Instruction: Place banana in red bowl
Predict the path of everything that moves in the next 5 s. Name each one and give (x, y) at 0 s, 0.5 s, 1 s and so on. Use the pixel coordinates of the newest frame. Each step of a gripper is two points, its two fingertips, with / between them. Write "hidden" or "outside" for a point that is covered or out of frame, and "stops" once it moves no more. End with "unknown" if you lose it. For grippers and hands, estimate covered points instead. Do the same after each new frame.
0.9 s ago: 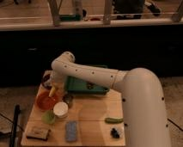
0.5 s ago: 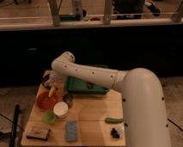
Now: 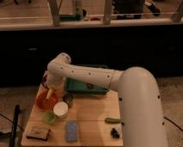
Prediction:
yellow banana: (50, 92) (48, 95) (45, 97) (45, 98) (44, 99) (48, 100) (51, 99) stops
robot's right gripper: (52, 89)/(51, 89) (49, 92)/(48, 92) (46, 94)/(45, 94) (47, 96)/(43, 96) (52, 99)/(37, 95) (55, 99)/(36, 94) (56, 98)/(37, 93) (56, 97)/(36, 92) stops

